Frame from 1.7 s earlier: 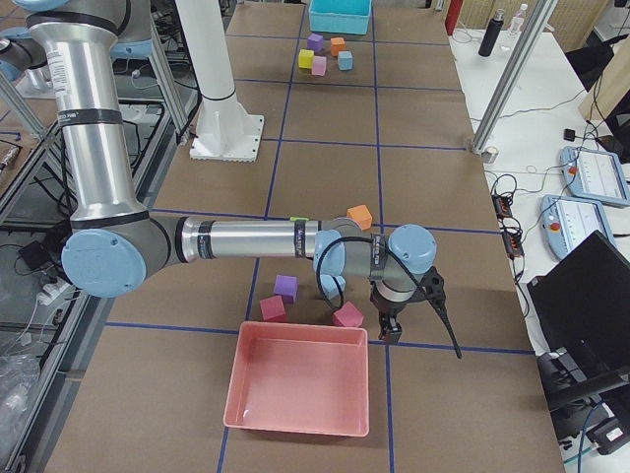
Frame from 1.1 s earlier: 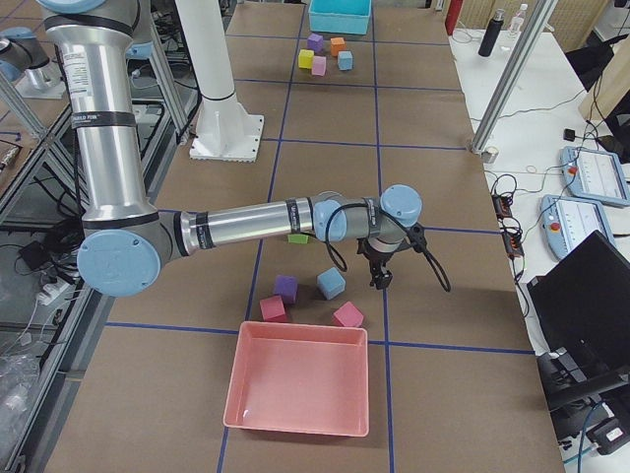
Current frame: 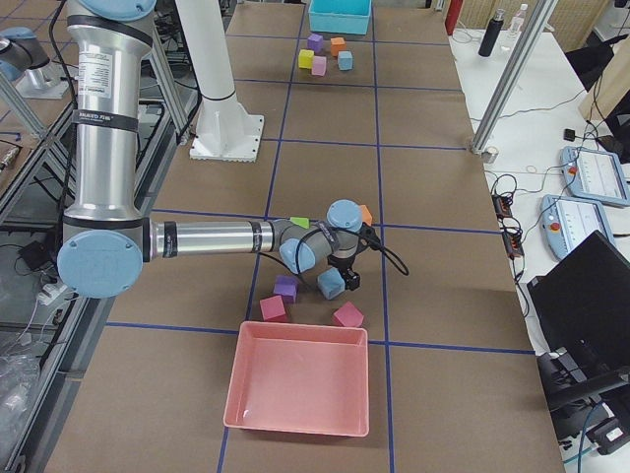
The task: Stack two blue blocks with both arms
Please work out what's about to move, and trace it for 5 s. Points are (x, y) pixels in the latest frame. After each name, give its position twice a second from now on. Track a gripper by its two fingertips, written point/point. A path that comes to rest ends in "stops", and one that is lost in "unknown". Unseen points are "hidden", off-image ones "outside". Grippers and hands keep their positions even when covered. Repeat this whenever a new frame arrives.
light blue block: (331, 284) (330, 283) (329, 283) (329, 283) (341, 257) (354, 210) (352, 157) (343, 133) (341, 130) (341, 133) (341, 136)
robot's left gripper: outside outside outside outside outside outside (358, 0)/(358, 8) (357, 28)/(358, 35) (358, 43)/(360, 52) (354, 45)/(356, 54) (347, 52)/(349, 62)
robot's right gripper: (332, 265)/(348, 287) (326, 272)/(342, 294) (325, 273)/(339, 292) (327, 276)/(336, 290) (334, 261)/(344, 275) (358, 200)/(366, 214) (356, 149)/(360, 162) (343, 131)/(345, 142) (340, 125)/(341, 135) (343, 131)/(343, 141) (343, 136)/(344, 145)

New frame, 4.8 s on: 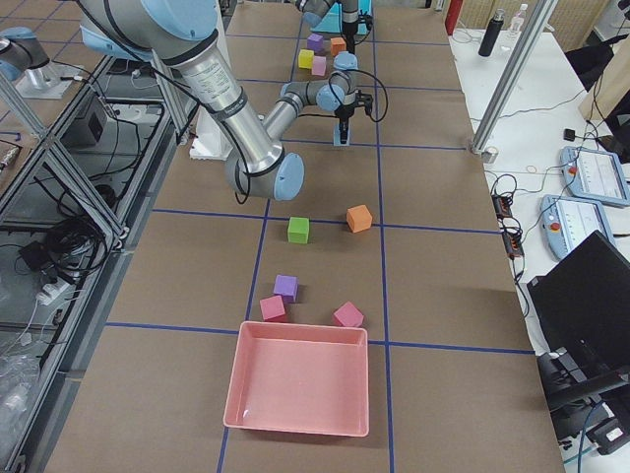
light blue block: hidden hidden hidden hidden hidden (354, 61) (352, 77) (349, 94) (348, 108) (348, 119) (346, 124)
robot's left gripper: (350, 48)/(352, 58) (345, 54)/(348, 64) (345, 56)/(347, 65) (346, 59)/(347, 65) (345, 59)/(346, 66) (355, 59)/(357, 67) (350, 74)/(353, 83) (349, 91)/(352, 100) (349, 109)/(351, 118) (349, 119)/(351, 128) (347, 123)/(347, 132)
robot's right gripper: (343, 134)/(343, 143) (343, 137)/(344, 146) (343, 134)/(344, 146) (344, 128)/(344, 143) (357, 118)/(357, 135) (383, 148)/(386, 169) (408, 216)/(418, 242) (416, 263)/(429, 293) (404, 275)/(417, 307) (383, 275)/(394, 308) (382, 275)/(392, 307)

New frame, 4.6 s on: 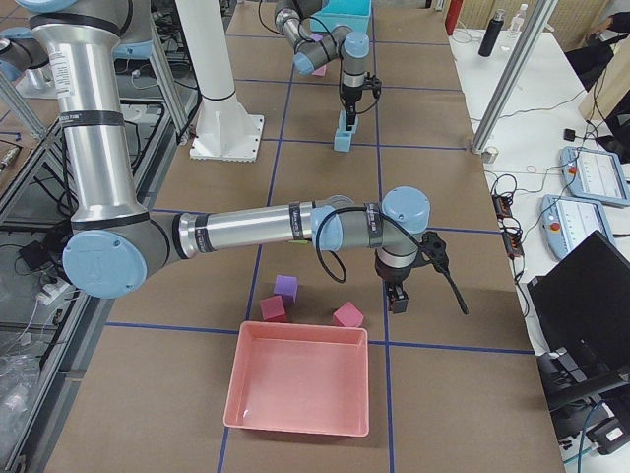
robot's left gripper: (349, 120)/(350, 129) (346, 124)/(346, 133) (344, 124)/(344, 135) (349, 117)/(349, 130) (370, 73)/(369, 85) (382, 27)/(377, 36) outside/(370, 0) outside outside stops
robot's right gripper: (382, 275)/(392, 308) (382, 274)/(392, 307) (382, 273)/(392, 306) (381, 274)/(391, 307) (379, 276)/(389, 308) (378, 277)/(387, 309) (378, 276)/(387, 309) (378, 275)/(388, 308) (379, 275)/(389, 308) (377, 280)/(386, 313) (375, 288)/(383, 321)

